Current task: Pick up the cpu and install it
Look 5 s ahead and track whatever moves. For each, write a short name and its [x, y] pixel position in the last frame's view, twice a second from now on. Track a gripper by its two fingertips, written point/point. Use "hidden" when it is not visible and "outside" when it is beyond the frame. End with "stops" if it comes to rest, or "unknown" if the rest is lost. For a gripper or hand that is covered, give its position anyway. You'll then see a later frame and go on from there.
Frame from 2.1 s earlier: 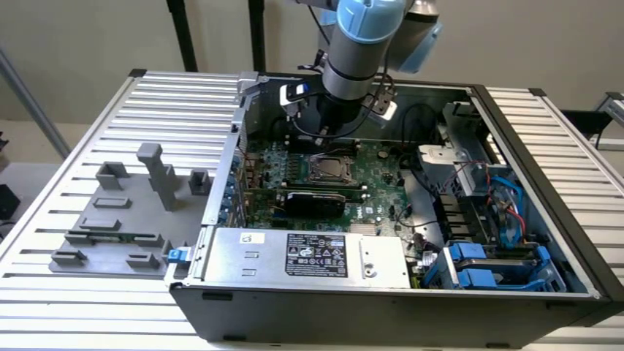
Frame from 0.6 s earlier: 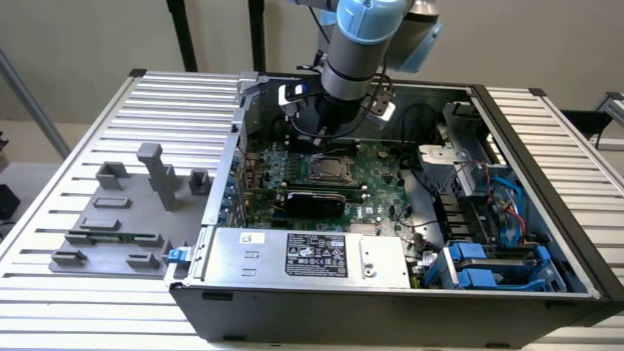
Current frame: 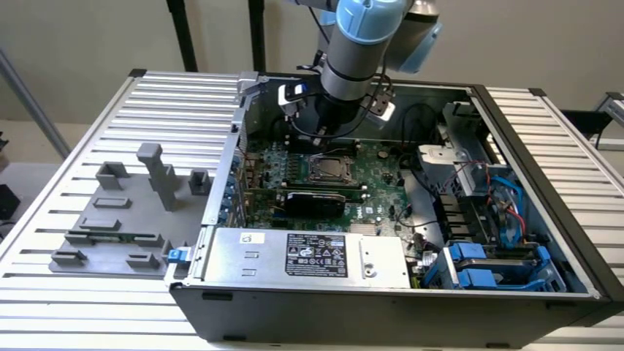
gripper: [321, 151]/[321, 150] [322, 151]/[322, 150] [325, 151]/[325, 150] [327, 151]/[327, 151] [328, 152]/[328, 151] [328, 153]/[328, 152] [328, 153]/[329, 153] [330, 154]/[330, 153] [332, 154]/[332, 153] stops

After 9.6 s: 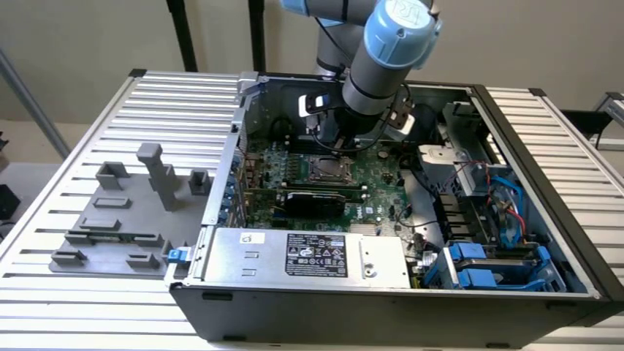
gripper: [336, 154]/[336, 153] [336, 153]/[336, 153] [336, 152]/[336, 152] [336, 150]/[336, 149] [336, 151]/[336, 150] [337, 155]/[337, 154] [337, 157]/[338, 157] [339, 158]/[339, 157] [334, 158]/[334, 157] [326, 160]/[326, 159] [323, 161]/[323, 160]

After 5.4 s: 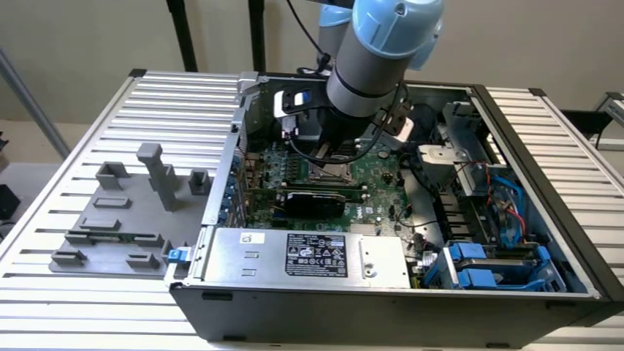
gripper: [322, 161]/[322, 161] [320, 163]/[320, 162] [319, 165]/[319, 165] [316, 166]/[316, 166] [312, 168]/[312, 167] [310, 171]/[310, 170] [308, 173]/[308, 173] [306, 174]/[306, 173] stops

